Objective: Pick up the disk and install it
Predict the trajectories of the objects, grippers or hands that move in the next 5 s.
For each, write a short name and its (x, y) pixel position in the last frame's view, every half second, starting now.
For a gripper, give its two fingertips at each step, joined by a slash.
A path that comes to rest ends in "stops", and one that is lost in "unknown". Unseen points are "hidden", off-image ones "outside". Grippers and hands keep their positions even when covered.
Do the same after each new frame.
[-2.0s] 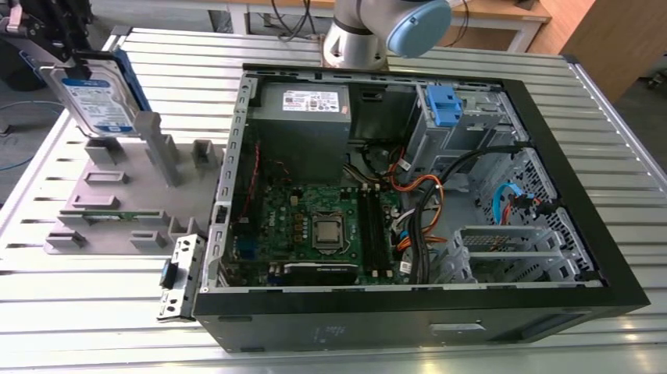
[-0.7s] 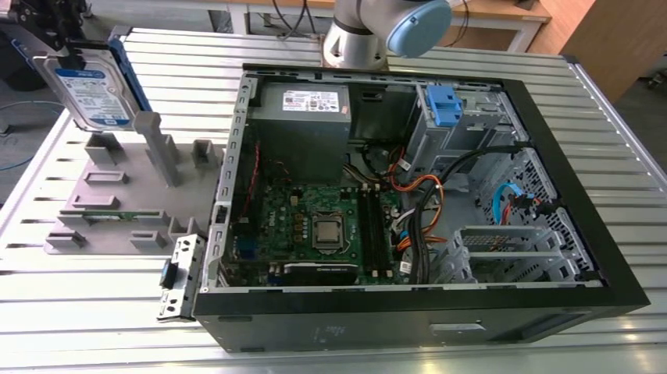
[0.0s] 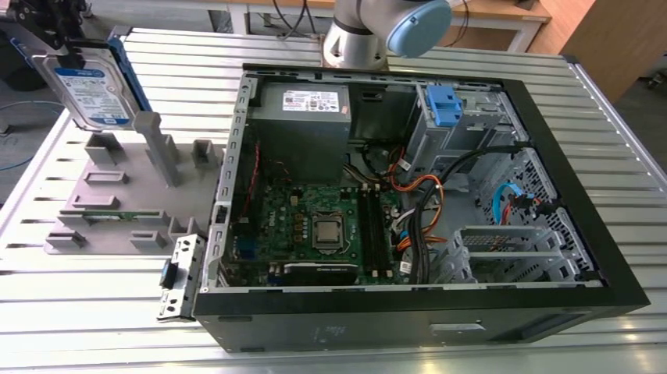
hard disk in blue caddy: (95, 86) (94, 85) (93, 84) (93, 83) (92, 82) (91, 81) (90, 80) (89, 78) (88, 75) stops
gripper: (83, 54)/(75, 67) (83, 54)/(75, 66) (83, 53)/(75, 65) (82, 51)/(74, 64) (81, 51)/(73, 63) (81, 50)/(73, 62) (80, 47)/(71, 60) (78, 45)/(70, 57) (77, 43)/(68, 55) stops

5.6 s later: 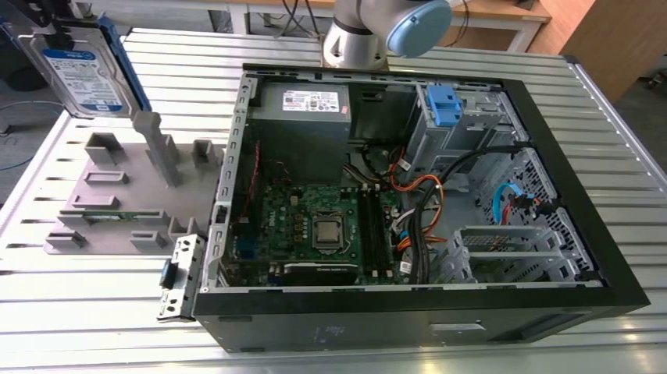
hard disk in blue caddy: (85, 70) (85, 68) (84, 66) (82, 64) (80, 61) (79, 59) (78, 58) (77, 57) stops
gripper: (73, 35)/(64, 48) (72, 33)/(63, 46) (71, 31)/(62, 44) (70, 29)/(61, 42) (68, 26)/(59, 38) (66, 23)/(57, 35) (65, 21)/(56, 33) (65, 20)/(55, 32) (64, 18)/(54, 30) stops

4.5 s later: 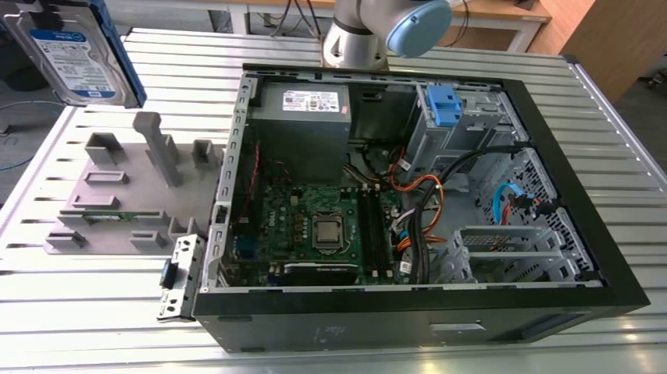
hard disk in blue caddy: (76, 54) (75, 53) (75, 51) (73, 47) (73, 46) (72, 45) (72, 43) (71, 41) (70, 39) stops
gripper: (63, 16)/(53, 28) (62, 15)/(52, 27) (60, 12)/(51, 24) (58, 7)/(48, 20) (57, 5)/(47, 18) (56, 5)/(46, 17) (55, 3)/(45, 16) (54, 0)/(43, 12) outside/(42, 10) outside/(41, 8) outside/(39, 4)

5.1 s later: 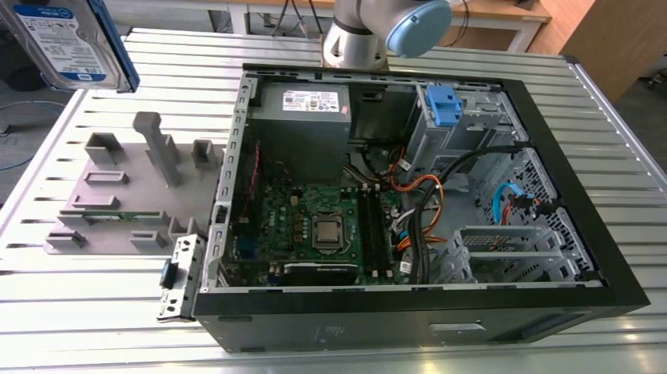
hard disk in blue caddy: (68, 35) (67, 33) (66, 31) (65, 30) (65, 29) (64, 28) (64, 27) stops
gripper: outside/(38, 4) outside/(37, 1) outside outside outside outside outside outside stops

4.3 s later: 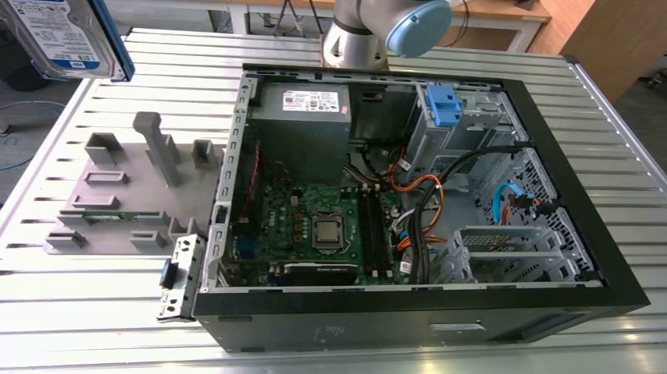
hard disk in blue caddy: (63, 23) (63, 22) (62, 21) (61, 20) (60, 17) (59, 15) (58, 13) (57, 11) (55, 9) stops

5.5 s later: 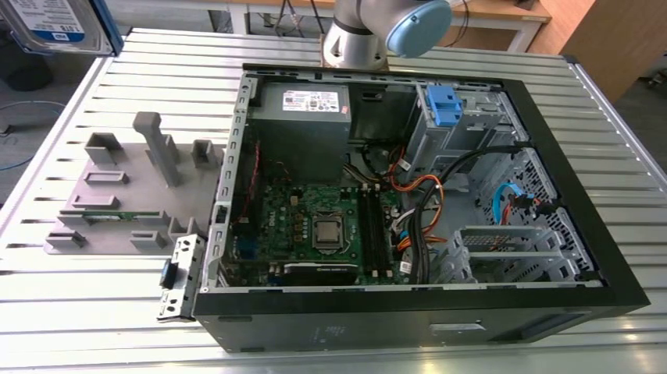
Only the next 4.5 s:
hard disk in blue caddy: (51, 4) (50, 3) (50, 2) (51, 2) (51, 2) (53, 2) (59, 2) (67, 2) (73, 2) (75, 2)

